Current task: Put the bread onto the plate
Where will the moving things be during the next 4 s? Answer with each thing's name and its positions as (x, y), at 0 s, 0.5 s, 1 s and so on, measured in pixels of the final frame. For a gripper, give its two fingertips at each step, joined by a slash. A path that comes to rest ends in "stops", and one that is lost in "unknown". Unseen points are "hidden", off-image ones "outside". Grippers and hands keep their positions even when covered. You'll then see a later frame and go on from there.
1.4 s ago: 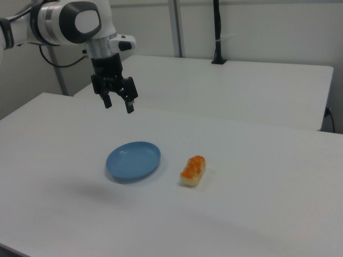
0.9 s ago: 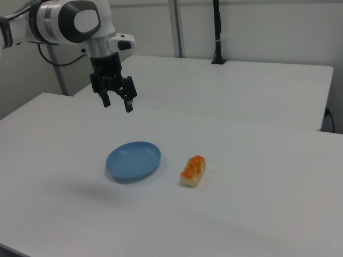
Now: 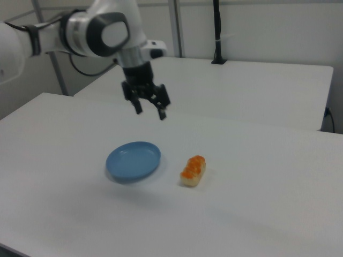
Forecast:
bread roll: (193, 171) (193, 171) (193, 171) (194, 170) (175, 163) (153, 156) (132, 149) (131, 151) (133, 154)
gripper: (162, 118)/(140, 113) (205, 158)/(183, 152) (209, 180)/(189, 175) (201, 178)/(195, 176) (192, 164)/(192, 164) (137, 142)/(137, 142) (133, 155)/(132, 155) (143, 155)/(134, 155) (135, 140)/(117, 140)

